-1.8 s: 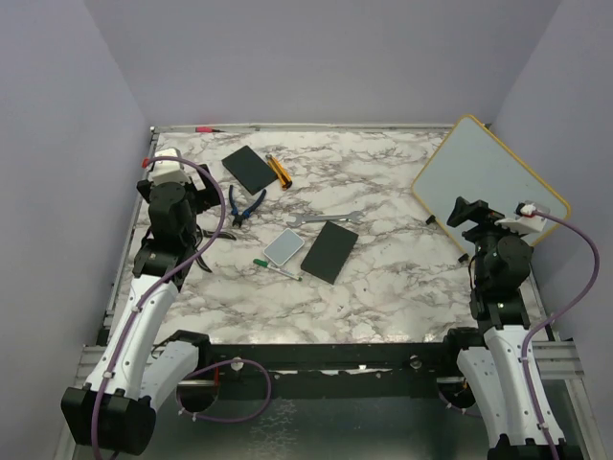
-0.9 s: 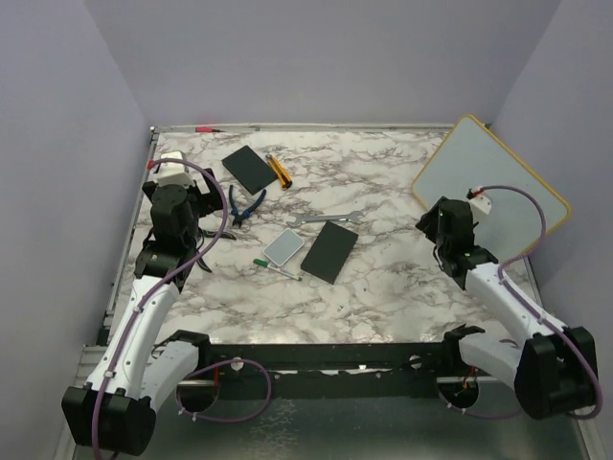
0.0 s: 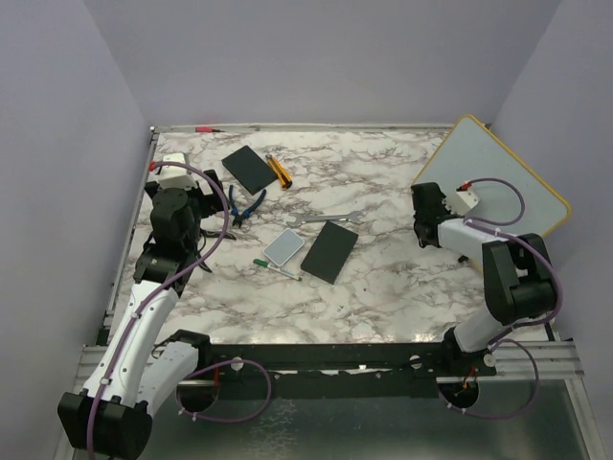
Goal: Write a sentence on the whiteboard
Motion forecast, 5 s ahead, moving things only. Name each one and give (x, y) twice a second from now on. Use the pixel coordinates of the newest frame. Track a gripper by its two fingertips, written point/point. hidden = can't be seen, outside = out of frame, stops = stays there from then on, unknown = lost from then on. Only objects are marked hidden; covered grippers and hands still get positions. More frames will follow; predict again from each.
yellow-framed whiteboard: (488, 197) (488, 197) (488, 197) (488, 197) (474, 195) (448, 190) (424, 190) (413, 190) stops
robot's left gripper: (182, 188)/(219, 181) (183, 188)/(220, 182) (183, 189)/(220, 182) (181, 188)/(219, 182) (182, 188)/(220, 182) (182, 188)/(220, 182) (182, 188)/(220, 182) (181, 189)/(219, 183) (182, 190)/(219, 183) (188, 192)/(225, 186) (195, 193)/(231, 187)
robot's right gripper: (429, 215)/(439, 226) (430, 215)/(437, 223) (430, 214)/(436, 222) (433, 220)/(433, 220) (426, 219)/(426, 220) (398, 219)/(398, 219) (377, 222)/(378, 223) (370, 227)/(371, 228) (364, 218)/(378, 224) (363, 223)/(379, 226) (298, 248)/(306, 242)

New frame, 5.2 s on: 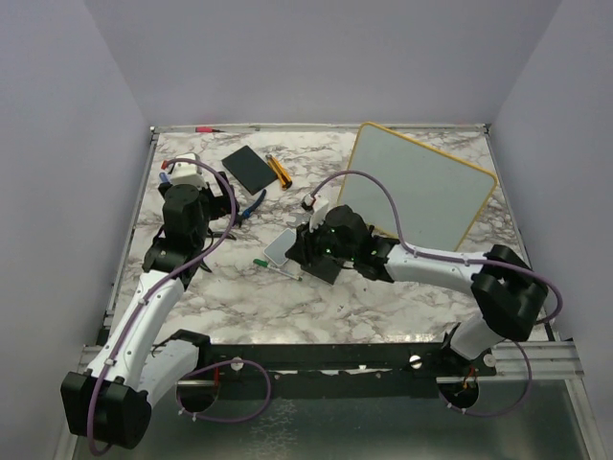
white marker pen: (279, 270) (279, 270) (279, 270) (278, 271) (277, 272) (263, 285) (266, 285) (264, 279) (262, 274) (273, 271) (294, 271)
robot's left gripper: (195, 193)/(231, 187) (210, 210)/(242, 201) (225, 248)/(251, 234) (231, 259)/(255, 244) (234, 263)/(257, 248) (242, 266)/(261, 255) (253, 279)/(267, 274) (263, 281)/(270, 279) (265, 279)/(265, 279) (273, 239)/(273, 239) (312, 263)/(312, 264)
robot's right gripper: (286, 253)/(291, 249) (279, 261)/(283, 257) (278, 269)/(284, 265) (279, 274)/(287, 269) (276, 282)/(284, 276) (264, 296)/(272, 289) (295, 262)/(309, 255) (319, 254)/(335, 248) (329, 243)/(350, 238) (338, 221)/(354, 215) (332, 241)/(339, 237)

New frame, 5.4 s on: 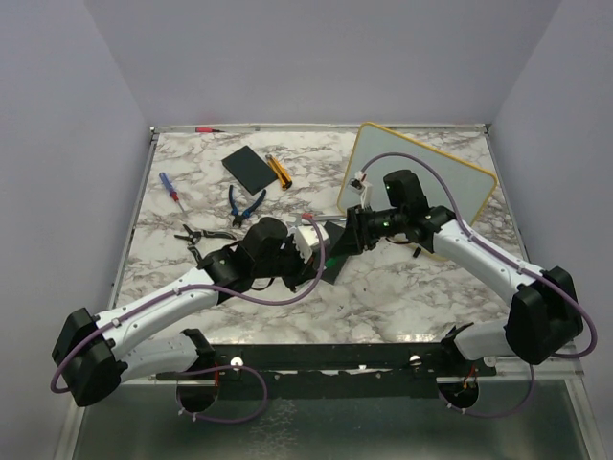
white marker pen: (312, 271) (317, 269) (327, 265) (333, 240) (334, 221) (333, 220) (332, 222) (331, 223) stops
green marker cap: (330, 262) hidden hidden hidden (352, 220) stops
robot's left gripper: (319, 274)/(319, 274) (321, 276)/(321, 276) (320, 275)/(322, 278) (302, 207)/(320, 219) (317, 203)/(323, 214) (319, 217)/(324, 224) (319, 222)/(324, 227) (320, 223)/(322, 226) stops
robot's right gripper: (330, 254)/(335, 251) (327, 264)/(330, 262) (329, 265)/(330, 265) (352, 223)/(352, 223) (352, 217)/(352, 216) (349, 216)/(349, 216) (347, 216)/(347, 215) (347, 216)/(347, 216) stops

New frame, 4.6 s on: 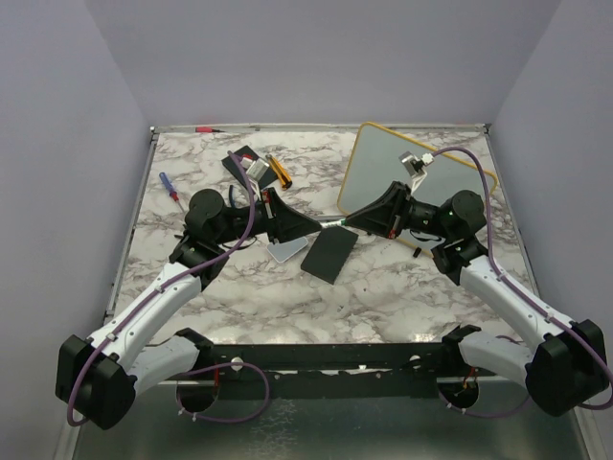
white marker pen: (330, 224) (328, 227) (315, 220) (284, 206) (264, 210) (263, 212) (264, 212) (265, 211) (267, 211) (270, 213) (273, 214)
green marker cap: (349, 222) (354, 222) (359, 221) hidden hidden (351, 292) stops
robot's left gripper: (321, 225)/(321, 226) (320, 228)/(320, 229) (311, 228)/(311, 230) (292, 202)/(293, 203) (265, 209)/(266, 210) (265, 209)/(267, 209) (266, 209)/(268, 210) (268, 210)/(270, 210) (268, 208)/(270, 209) (272, 210)/(274, 211) (275, 212)/(277, 212)
robot's right gripper: (347, 218)/(347, 218) (348, 222)/(348, 222) (363, 219)/(363, 218) (373, 220)/(373, 220) (348, 279)/(349, 279) (347, 285)/(353, 284) (348, 277)/(365, 277) (377, 236)/(408, 238) (423, 157)/(459, 161) (495, 156)/(524, 168) (488, 190)/(508, 199)

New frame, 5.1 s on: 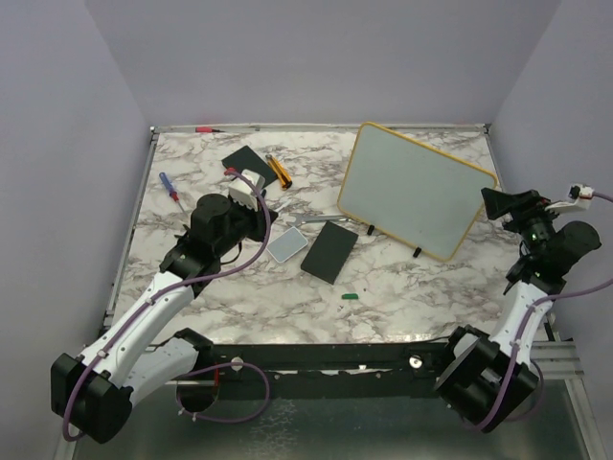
white marker pen: (273, 215) (276, 217) (278, 217) (281, 218) (283, 221) (286, 225) (290, 229) (294, 233) (299, 236) stops
robot's left gripper: (275, 212)/(277, 213) (279, 214)/(280, 215) (281, 215)/(283, 216) (282, 216)/(284, 217) (284, 217)/(286, 218) (288, 222)/(290, 223) (294, 228)/(296, 229) (299, 232)/(301, 234) (302, 235)/(303, 237) stops
robot's right gripper: (487, 189)/(506, 196) (481, 191)/(498, 195) (471, 193)/(484, 196) (468, 194)/(476, 195) (462, 200)/(468, 200) (459, 202)/(462, 202) (454, 205)/(454, 205) (442, 204)/(442, 204) (442, 206)/(442, 206) (445, 210)/(447, 209) (452, 205)/(471, 204)

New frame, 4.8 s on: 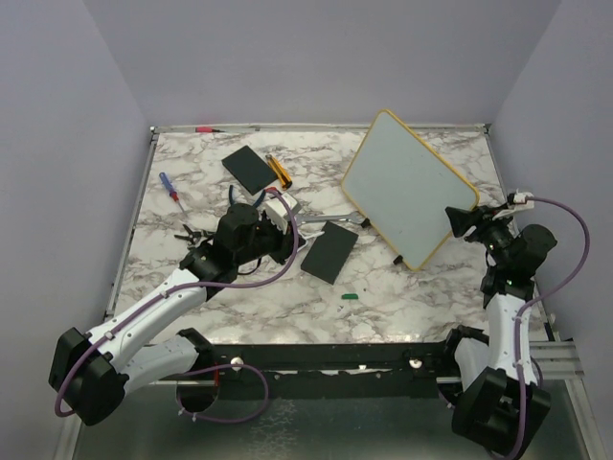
yellow-framed whiteboard: (405, 190) (404, 191) (404, 191) (404, 191) (404, 191) (404, 191) (406, 193) (407, 198) (406, 205) (402, 206) (399, 207)
white marker pen: (302, 238) (302, 238) (303, 239) (304, 240) (305, 241) (306, 241) (306, 241) (306, 241) (306, 241) (318, 228) (330, 213)
robot's left gripper: (304, 239)/(305, 240) (305, 239)/(306, 240) (304, 239)/(306, 240) (305, 239)/(306, 241) (306, 241)/(308, 242) (306, 241)/(308, 242) (306, 241)/(308, 242) (306, 241)/(308, 242) (306, 241)/(308, 242) (307, 241)/(308, 243) (330, 214)/(331, 215)
robot's right gripper: (449, 207)/(464, 205) (459, 203)/(481, 202) (474, 176)/(512, 175) (460, 150)/(484, 148) (427, 141)/(442, 138) (415, 147)/(423, 145) (417, 151)/(417, 151) (419, 159)/(419, 159) (414, 165)/(414, 165) (409, 167)/(409, 167) (406, 168)/(406, 168)

